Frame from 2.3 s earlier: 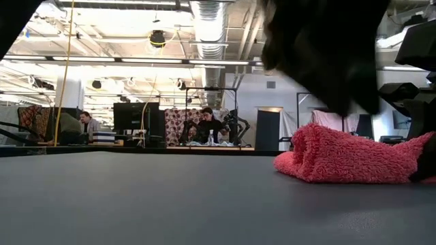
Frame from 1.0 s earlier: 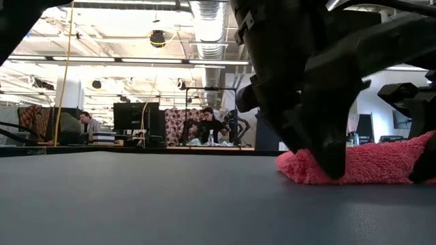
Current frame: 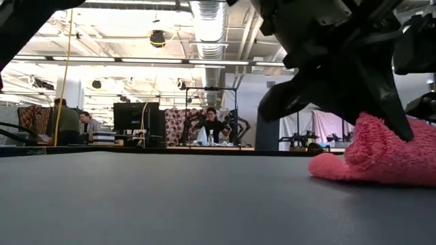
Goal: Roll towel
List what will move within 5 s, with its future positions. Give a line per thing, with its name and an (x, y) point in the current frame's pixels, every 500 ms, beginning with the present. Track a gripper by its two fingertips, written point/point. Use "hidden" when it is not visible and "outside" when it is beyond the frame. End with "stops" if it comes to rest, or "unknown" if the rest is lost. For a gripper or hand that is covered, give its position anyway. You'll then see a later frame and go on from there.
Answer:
pink towel: (388, 155) (388, 155) (388, 155) (388, 159) (389, 162) (393, 163) (396, 165) stops
robot's left gripper: (405, 140)/(405, 140) (377, 148)/(377, 148) (377, 142)/(377, 142) (366, 149)/(366, 149) (376, 196)/(376, 196) (366, 188)/(367, 188) (385, 181)/(385, 181) (392, 181)/(392, 181) (394, 180)/(394, 180) (409, 172)/(409, 171) (414, 170)/(414, 170)

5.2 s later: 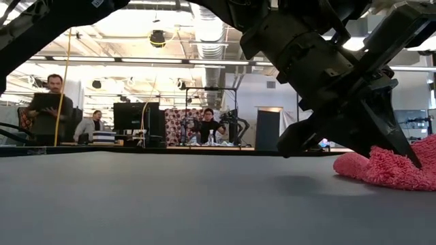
pink towel: (399, 167) (399, 166) (399, 166) (399, 166) (397, 167) (395, 167) (396, 166) (398, 159) (395, 161) (398, 160) (399, 157)
robot's left gripper: (415, 170)/(415, 170) (415, 169)/(415, 169) (416, 168)/(416, 168) (416, 168)/(416, 168) (412, 168)/(412, 168) (412, 168)/(412, 168) (411, 162)/(411, 162) (415, 141)/(415, 141) (386, 158)/(386, 158) (429, 139)/outside (423, 131)/outside

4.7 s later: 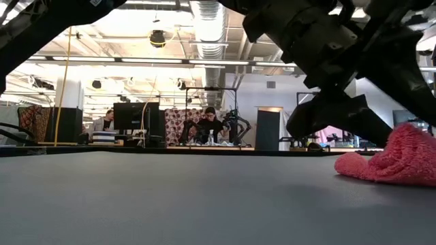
pink towel: (399, 159) (398, 157) (398, 155) (398, 155) (397, 156) (395, 159) (394, 158) (393, 158) (392, 158) (392, 162) (392, 167)
robot's left gripper: (417, 148)/outside (429, 107)/outside (433, 77)/outside outside outside (418, 140)/(418, 140) (393, 146)/(393, 146) (389, 146)/(389, 146) outside (398, 147)/(398, 147) (374, 156)/(374, 156)

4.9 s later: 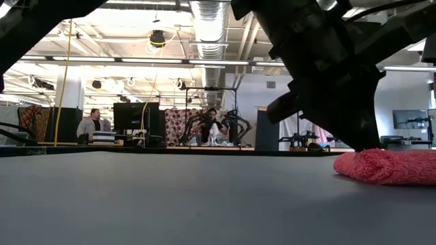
pink towel: (391, 167) (396, 167) (403, 170) (410, 172) (410, 172) (409, 172) (409, 171) (410, 171) (412, 171) (414, 169) (415, 167)
robot's left gripper: (375, 156)/(375, 156) (384, 182)/(384, 182) (435, 167)/(435, 167) outside outside (435, 168)/(435, 168) outside outside outside outside outside

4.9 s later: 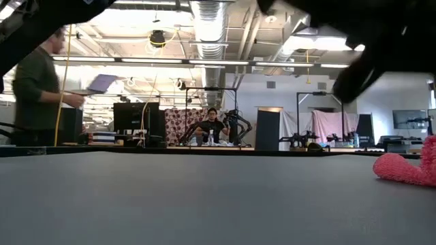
pink towel: (415, 167) (415, 167) (415, 166) (413, 166) (411, 167) (411, 169) (412, 173) (417, 174) (426, 175) (435, 177) hidden
robot's left gripper: outside outside outside outside outside (422, 162)/outside (428, 189)/outside outside outside outside outside

